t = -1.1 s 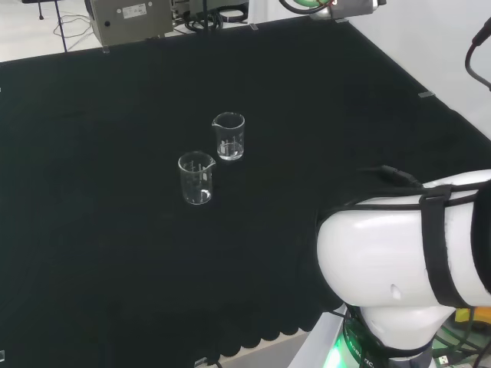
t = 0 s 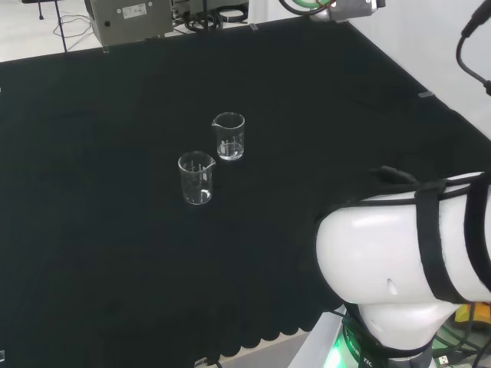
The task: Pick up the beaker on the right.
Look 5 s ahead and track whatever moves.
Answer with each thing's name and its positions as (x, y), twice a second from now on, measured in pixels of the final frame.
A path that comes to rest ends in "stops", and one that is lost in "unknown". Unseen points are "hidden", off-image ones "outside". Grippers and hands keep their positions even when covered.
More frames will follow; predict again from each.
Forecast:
robot's hand: outside outside (264, 23) (262, 58) (256, 53) (256, 80) (252, 94) (247, 106) (242, 114) (236, 115) (229, 120)

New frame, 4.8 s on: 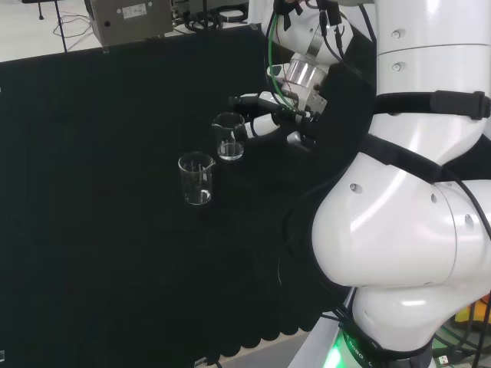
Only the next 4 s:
clear glass beaker: (229, 136) (229, 136) (229, 136) (228, 136) (227, 135) (224, 136) (221, 136) (226, 128) (237, 117)
robot's hand: (231, 118) (229, 121) (228, 124) (222, 125) (218, 123) (215, 133) (209, 138) (206, 135) (236, 97)

